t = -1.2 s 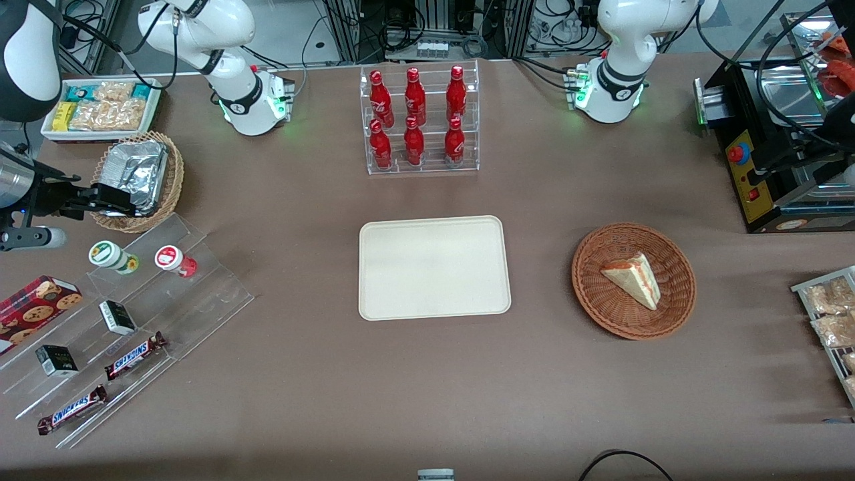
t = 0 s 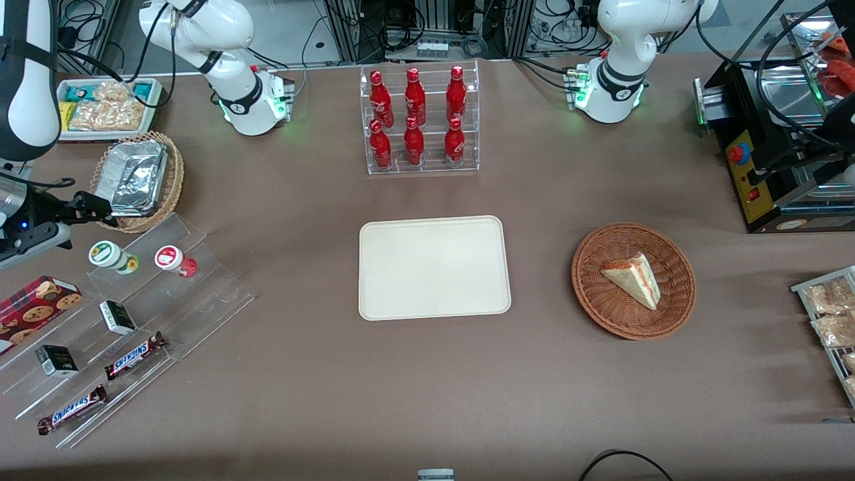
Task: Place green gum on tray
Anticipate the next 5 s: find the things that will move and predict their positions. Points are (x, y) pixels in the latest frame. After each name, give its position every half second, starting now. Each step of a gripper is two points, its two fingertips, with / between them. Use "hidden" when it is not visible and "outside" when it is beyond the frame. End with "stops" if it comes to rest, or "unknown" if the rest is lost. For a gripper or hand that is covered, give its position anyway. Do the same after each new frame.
green gum bottle with white lid: (114, 257) (114, 257) (114, 257) (114, 257) (111, 257) (135, 261) (211, 269) hidden hidden hidden hidden
gripper: (73, 244)/(114, 224) (76, 255)/(113, 228) (83, 261)/(119, 234) (91, 265)/(124, 240) (100, 263)/(121, 247) (112, 266)/(134, 250) (197, 271)/(220, 258) (305, 264)/(328, 257) (379, 261)/(401, 259) (413, 252)/(435, 251) (422, 253)/(443, 252)

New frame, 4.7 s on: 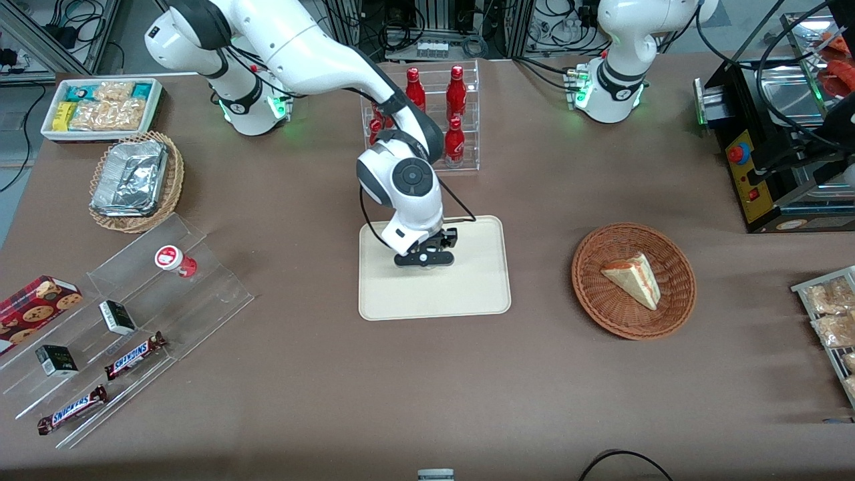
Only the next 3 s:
gripper: (419, 251)/(440, 250) (422, 255)/(444, 253) (416, 257)/(450, 254) (410, 251)/(446, 247) (344, 252)/(384, 241) (242, 277)/(282, 260) (151, 273)/(193, 263)

